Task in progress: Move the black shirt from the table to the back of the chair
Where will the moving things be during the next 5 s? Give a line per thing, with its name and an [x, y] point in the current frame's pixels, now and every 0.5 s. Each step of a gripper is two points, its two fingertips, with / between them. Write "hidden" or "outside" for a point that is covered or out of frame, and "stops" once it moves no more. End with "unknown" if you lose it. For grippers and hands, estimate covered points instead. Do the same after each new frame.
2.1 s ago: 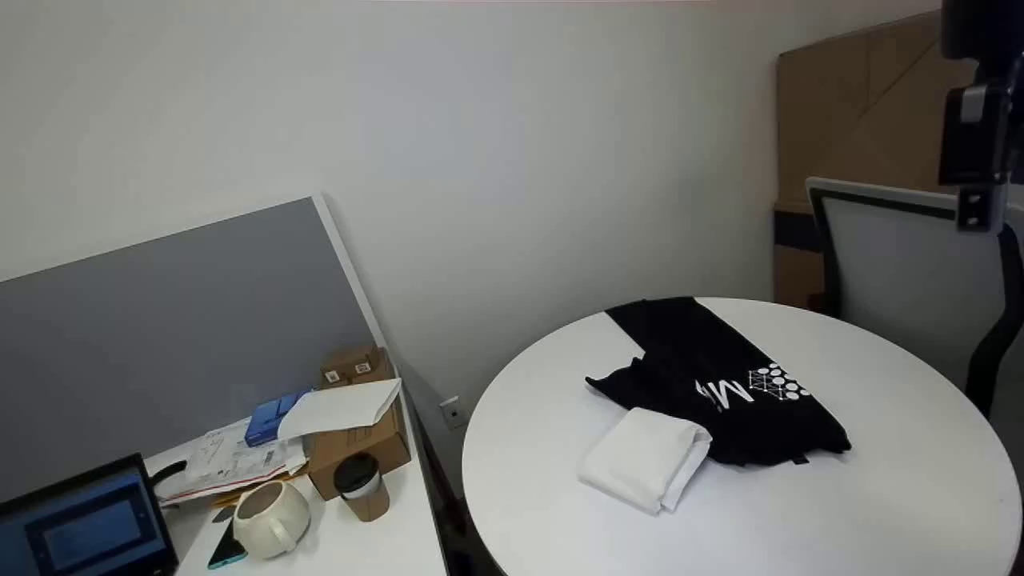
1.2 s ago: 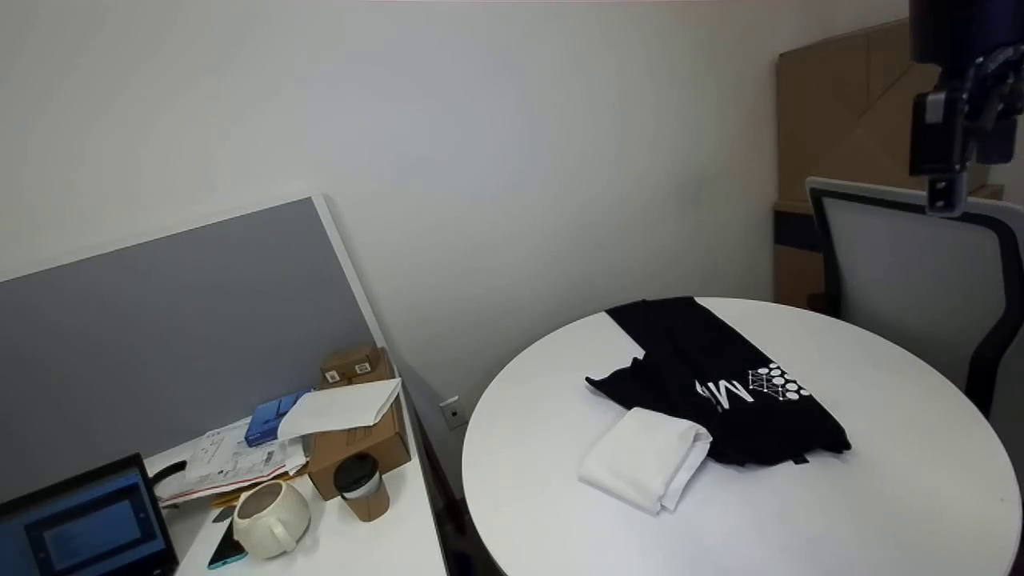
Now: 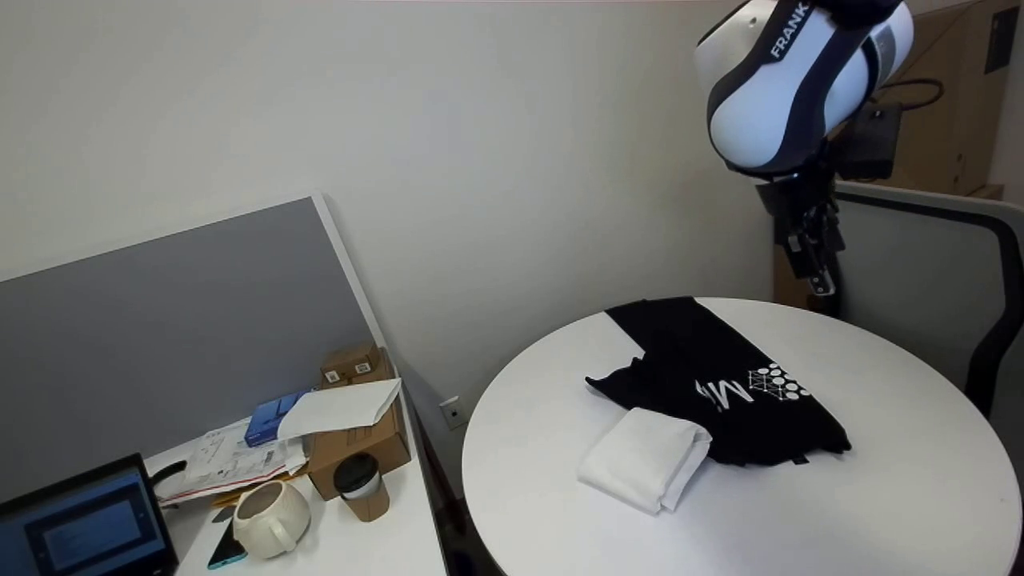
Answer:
black shirt: [723, 386] [723, 386] [723, 386] [723, 386] [723, 386] [723, 386] [723, 388] [727, 380] [736, 364] [794, 320] [854, 235]
gripper: [837, 249]/[827, 289] [802, 301]/[805, 342] [791, 336]/[800, 375] [789, 363]/[798, 400] [800, 404]/[808, 440] [818, 425]/[826, 462] [822, 442]/[826, 459] [822, 424]/[822, 426] [844, 339]/[843, 341] [835, 223]/[834, 224] [877, 73]/[874, 75]

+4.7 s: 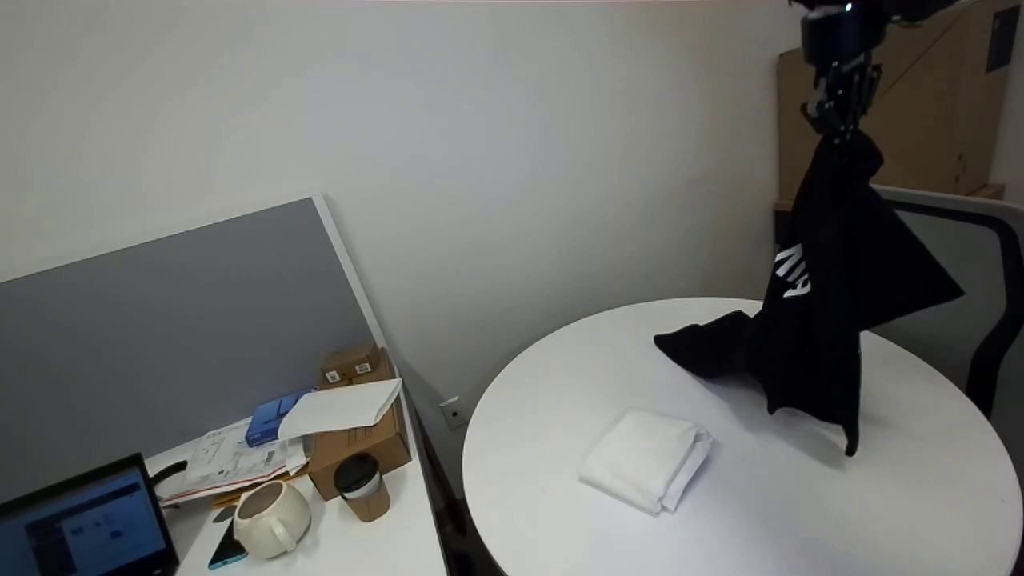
black shirt: [826, 288] [880, 189] [919, 195] [888, 170] [880, 148] [951, 173] [935, 172] [899, 164] [873, 159] [896, 169] [918, 182]
gripper: [846, 159]/[844, 161] outside outside outside outside outside outside outside outside outside outside

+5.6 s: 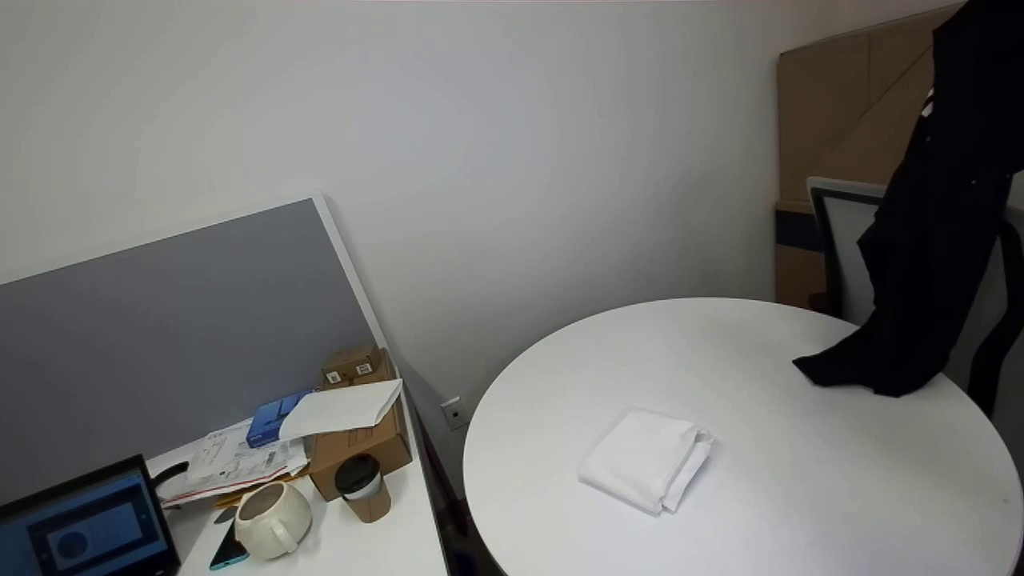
black shirt: [946, 198] [950, 204] [952, 215] [952, 235] [947, 259] [938, 283] stops
gripper: outside outside outside outside outside outside outside/[990, 69] outside [841, 5]/[810, 31] [770, 58]/[748, 79] [726, 94]/[710, 120]

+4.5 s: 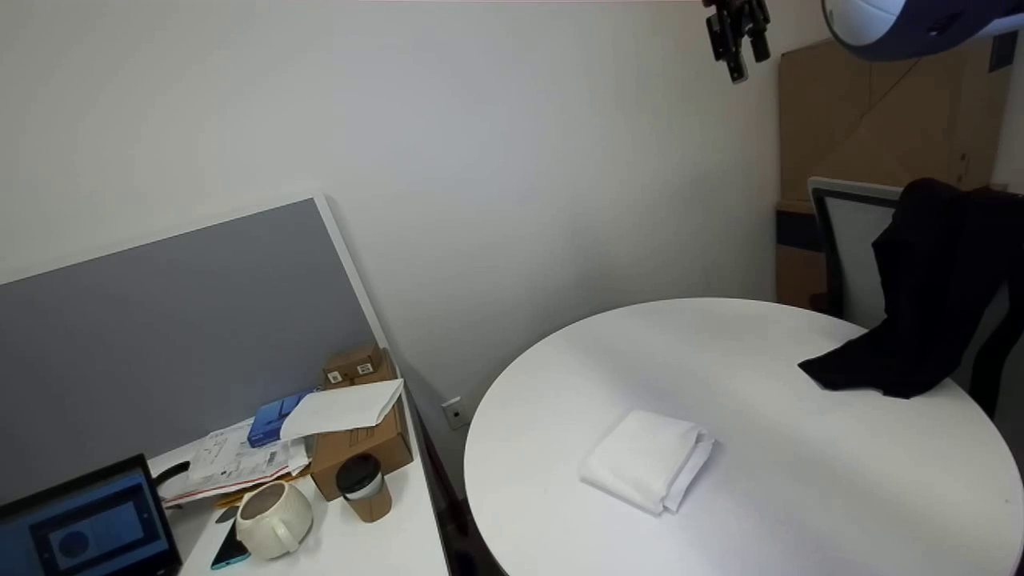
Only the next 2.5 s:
gripper: [767, 60]/[745, 81] [724, 98]/[708, 123] [718, 113]/[698, 138] [691, 162]/[661, 184] [689, 205]/[661, 227] [698, 212]/[671, 236]

